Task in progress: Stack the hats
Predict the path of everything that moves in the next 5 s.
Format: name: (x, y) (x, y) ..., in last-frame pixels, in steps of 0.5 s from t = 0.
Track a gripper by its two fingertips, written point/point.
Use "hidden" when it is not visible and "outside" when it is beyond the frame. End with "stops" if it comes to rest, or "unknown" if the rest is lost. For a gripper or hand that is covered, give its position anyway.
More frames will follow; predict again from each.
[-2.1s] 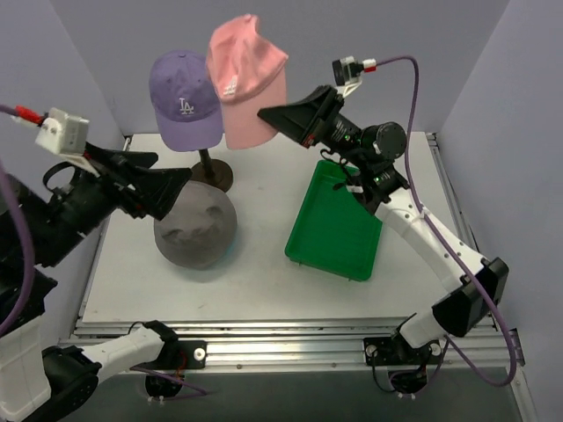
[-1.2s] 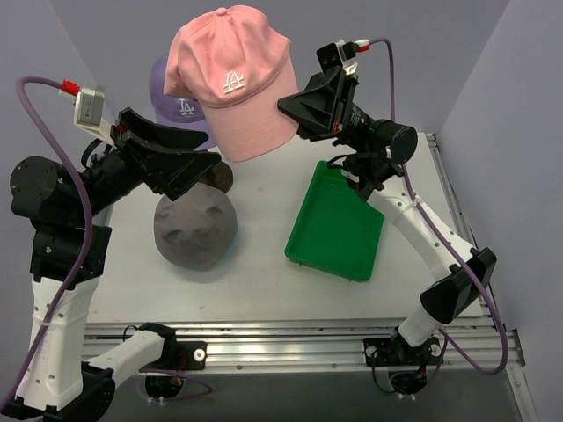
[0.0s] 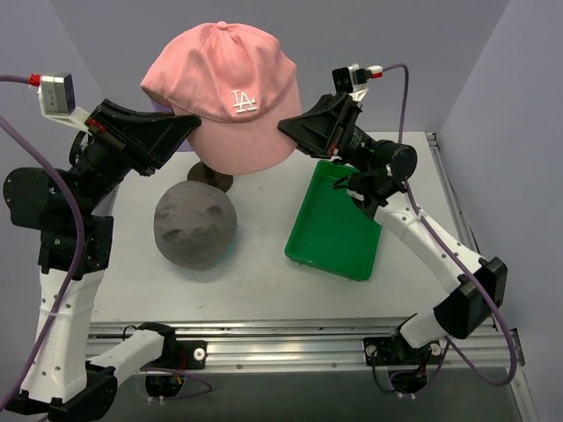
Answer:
pink baseball cap: (227, 95) (229, 109) (224, 119) (210, 128) (195, 124) (190, 134) (192, 138) (217, 117) (243, 133) (251, 151) (258, 158)
robot's left gripper: (199, 112)/(199, 113) (200, 111)/(200, 110) (201, 117)/(201, 117) (198, 120)/(197, 119) (183, 114)/(183, 114) (184, 127)/(183, 127) (183, 132)/(183, 132) (177, 133)/(183, 130) (202, 151)/(218, 153) (195, 166)/(217, 167) (196, 173)/(216, 171)
robot's right gripper: (277, 125)/(273, 125) (262, 122)/(258, 125) (262, 125)/(254, 134) (285, 148)/(300, 140) (230, 205)/(255, 177) (214, 183)/(241, 159) (215, 166)/(221, 160) (270, 130)/(274, 128) (290, 151)/(294, 149) (306, 168)/(310, 167) (312, 176)/(315, 175)

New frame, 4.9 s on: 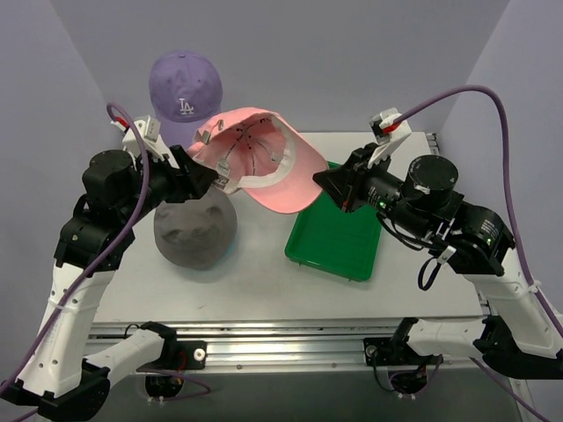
pink baseball cap: (258, 158) (257, 155) (266, 91) (261, 28) (244, 18) (214, 25) (187, 43) (176, 52) (175, 57) (183, 59) (183, 69)
robot's left gripper: (194, 173)/(216, 171) (188, 172)/(201, 169) (169, 142)/(195, 136) (157, 99)/(180, 91) (144, 94)/(162, 85) (155, 85)/(170, 76) (164, 69)/(175, 60) (148, 58)/(160, 48) (143, 64)/(159, 54) (137, 83)/(152, 73) (127, 111)/(140, 97)
robot's right gripper: (314, 175)/(317, 173) (314, 170)/(318, 168) (306, 111)/(311, 109) (268, 69)/(272, 68) (255, 67)/(259, 66) (234, 64)/(238, 63) (207, 92)/(211, 90) (201, 104)/(204, 103) (200, 105)/(202, 104) (206, 99)/(207, 97) (202, 110)/(203, 108)

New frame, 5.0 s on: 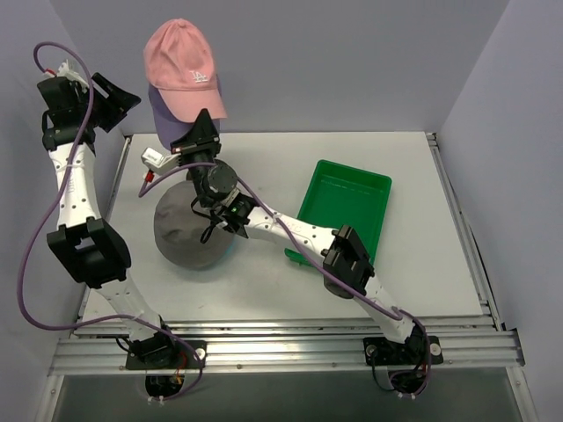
pink baseball cap: (183, 69) (184, 84) (185, 87) stops
robot's left gripper: (126, 112)/(139, 98) (121, 97)/(134, 84) (131, 99)/(142, 87) (142, 102)/(153, 91) (144, 109)/(156, 101) (152, 117)/(165, 110) (156, 122)/(170, 115) (149, 123)/(149, 123) (153, 126)/(153, 126) (158, 126)/(158, 126) (159, 125)/(159, 125)
robot's right gripper: (202, 112)/(202, 110) (197, 131)/(196, 125) (188, 144)/(191, 134) (197, 115)/(209, 100) (260, 85)/(271, 78) (244, 112)/(253, 108) (232, 113)/(240, 109) (232, 113)/(240, 108) (222, 119)/(230, 113) (220, 124)/(228, 119) (218, 129)/(226, 123)

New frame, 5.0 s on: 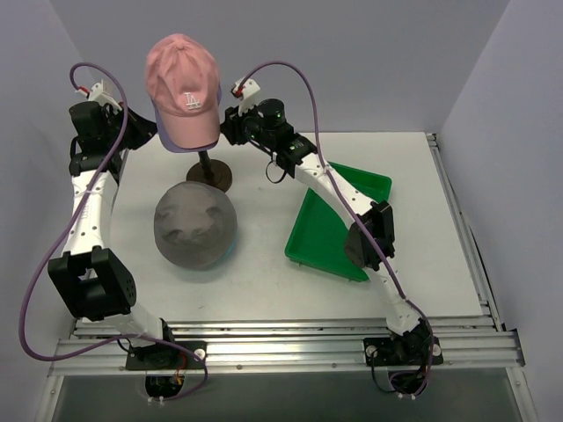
robot's right gripper: (218, 128)/(226, 123) (218, 131)/(227, 125) (242, 115)/(251, 110) (225, 113)/(234, 108) (217, 113)/(226, 107) (219, 112)/(228, 107) (217, 113)/(226, 108) (215, 115)/(224, 109) (211, 116)/(219, 110) (198, 122)/(206, 116) (231, 138)/(240, 132)

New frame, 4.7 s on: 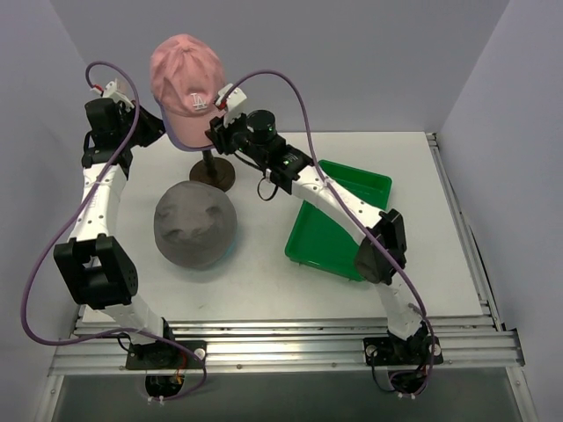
pink baseball cap: (189, 90) (189, 90) (204, 89) (222, 89) (243, 86) (262, 82) stops
purple baseball cap: (190, 100) (190, 100) (205, 100) (222, 102) (242, 100) (260, 98) stops
mannequin head stand: (201, 127) (201, 127) (214, 127) (228, 129) (244, 130) (260, 131) stops
robot's left gripper: (169, 124)/(169, 124) (166, 121)/(166, 121) (188, 116)/(188, 116) (205, 124)/(205, 124) (227, 130)/(227, 130) (250, 135)/(250, 135) (207, 116)/(209, 115) (204, 71)/(209, 68) (213, 82)/(217, 79) (217, 77)/(222, 74) (215, 82)/(219, 80)
robot's right gripper: (206, 133)/(214, 127) (258, 125)/(268, 120) (272, 132)/(281, 126) (279, 130)/(289, 126) (283, 132)/(294, 127) (290, 133)/(301, 129) (294, 108)/(307, 106) (293, 113)/(306, 111) (294, 113)/(307, 111) (299, 110)/(312, 108) (304, 103)/(317, 103)

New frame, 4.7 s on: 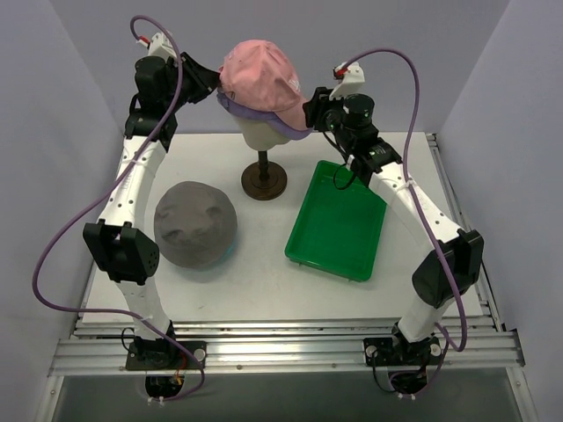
robot's left gripper: (217, 78)/(221, 75) (214, 88)/(218, 86) (216, 92)/(220, 90) (210, 93)/(219, 89) (189, 92)/(201, 85) (229, 95)/(244, 92) (233, 105)/(249, 103) (240, 128)/(255, 126) (230, 123)/(248, 121) (190, 144)/(221, 145) (228, 217)/(251, 223)
robot's right gripper: (305, 105)/(318, 104) (303, 105)/(315, 105) (304, 104)/(315, 103) (305, 104)/(317, 104) (304, 108)/(316, 107) (301, 108)/(313, 107) (299, 111)/(312, 109) (299, 111)/(311, 109) (300, 112)/(312, 110) (284, 133)/(321, 129) (312, 208)/(348, 206)

